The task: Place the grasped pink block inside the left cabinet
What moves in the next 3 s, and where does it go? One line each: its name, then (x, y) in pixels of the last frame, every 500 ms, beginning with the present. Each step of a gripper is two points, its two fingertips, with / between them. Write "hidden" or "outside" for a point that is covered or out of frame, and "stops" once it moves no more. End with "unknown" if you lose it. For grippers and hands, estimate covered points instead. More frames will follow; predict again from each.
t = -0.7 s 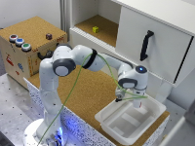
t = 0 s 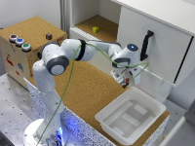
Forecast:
pink block: (127, 81) (115, 67) hidden hidden (104, 36) (106, 35) (106, 35)
gripper: (131, 80)/(128, 77) (118, 64)/(115, 62) (106, 49)/(102, 48) (103, 39)/(99, 38) (107, 35)/(104, 33) (109, 34)/(106, 32) (108, 36)/(100, 32)

